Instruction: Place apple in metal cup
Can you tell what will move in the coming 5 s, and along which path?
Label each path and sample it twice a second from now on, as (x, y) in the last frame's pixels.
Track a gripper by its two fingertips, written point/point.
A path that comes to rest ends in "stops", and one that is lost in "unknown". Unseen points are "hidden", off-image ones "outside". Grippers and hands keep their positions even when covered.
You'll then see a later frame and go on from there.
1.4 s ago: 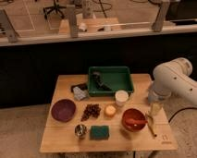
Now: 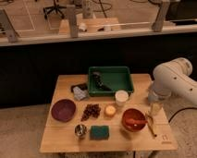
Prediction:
yellow-red apple: (110, 111) (110, 111) (110, 111) (110, 111) (110, 111) (110, 111) (110, 111) (110, 111) (109, 112) (106, 109) (96, 113)
robot's right gripper: (152, 115)/(147, 93) (152, 115)/(147, 93) (146, 113)/(139, 90) (131, 111)/(122, 90) (130, 112)/(120, 91) (121, 118)/(111, 99) (116, 120)/(105, 102) (114, 119)/(104, 104) (109, 115)/(105, 109) (105, 109)/(104, 108) (95, 112)/(94, 111)

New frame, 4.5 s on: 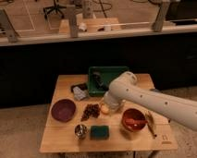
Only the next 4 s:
yellow-red apple: (106, 109) (96, 113) (89, 117) (83, 121) (79, 129) (78, 130) (77, 130) (79, 130) (80, 129)
robot's right gripper: (105, 109)/(104, 108) (95, 112)/(94, 111) (94, 113)/(93, 112) (83, 121)/(82, 120) (79, 129)/(78, 128) (77, 130)/(76, 129) (82, 133)/(70, 127) (87, 134)/(66, 123) (92, 132)/(71, 121)

